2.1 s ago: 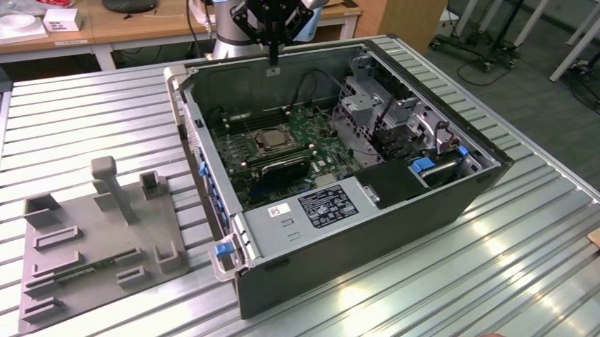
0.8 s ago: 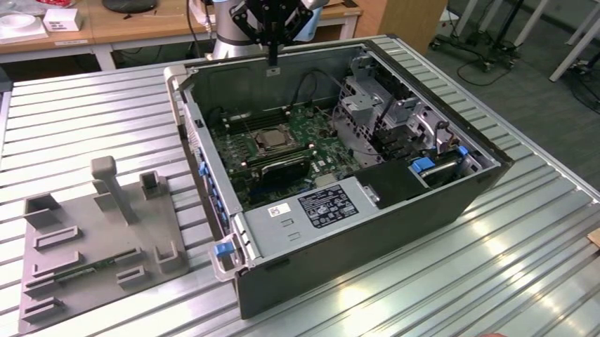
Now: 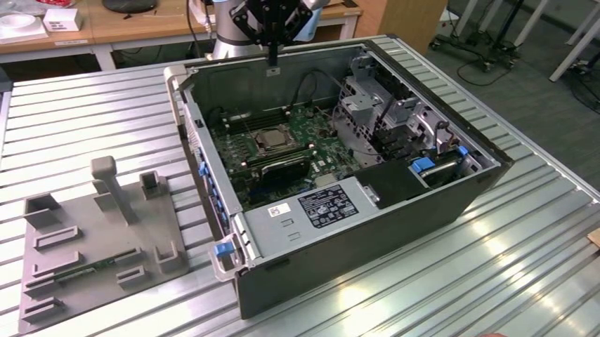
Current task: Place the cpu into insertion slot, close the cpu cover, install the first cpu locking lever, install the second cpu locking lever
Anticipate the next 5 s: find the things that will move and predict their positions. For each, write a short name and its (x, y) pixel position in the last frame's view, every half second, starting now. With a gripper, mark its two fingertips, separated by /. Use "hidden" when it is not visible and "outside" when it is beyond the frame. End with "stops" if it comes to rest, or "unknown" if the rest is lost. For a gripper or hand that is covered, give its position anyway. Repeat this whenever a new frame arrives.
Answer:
gripper: (272, 69)/(272, 69) (272, 70)/(271, 70) (271, 72)/(271, 72) (271, 72)/(271, 72) (271, 76)/(271, 76) (271, 78)/(271, 78) (273, 78)/(272, 78) (275, 78)/(275, 78) stops

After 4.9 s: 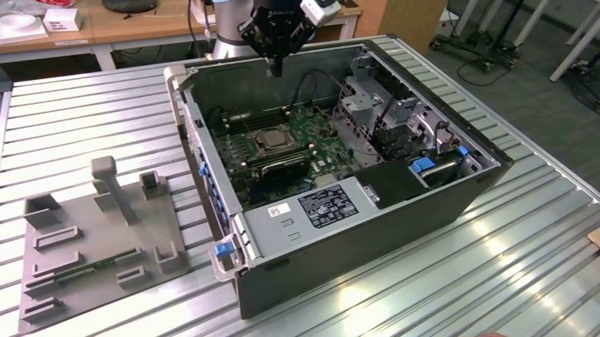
gripper: (277, 80)/(277, 80) (277, 85)/(276, 85) (276, 88)/(276, 88) (276, 88)/(276, 88) (276, 90)/(276, 90) (276, 93)/(276, 93) (276, 95)/(276, 95) (277, 96)/(277, 96) (278, 98)/(278, 98) stops

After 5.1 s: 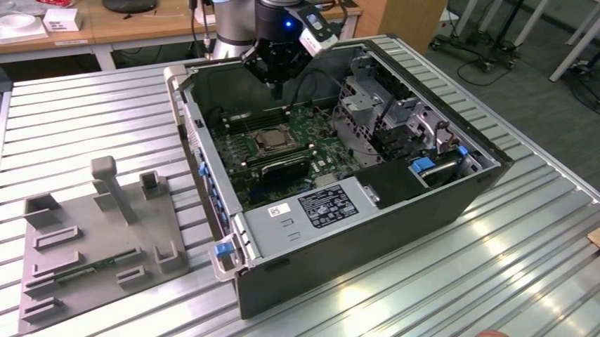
gripper: (278, 101)/(277, 101) (277, 102)/(277, 102) (277, 105)/(277, 105) (277, 106)/(276, 106) (274, 108)/(274, 108) (274, 112)/(274, 112) (274, 112)/(274, 112) (274, 113)/(274, 113) (272, 115)/(272, 115) stops

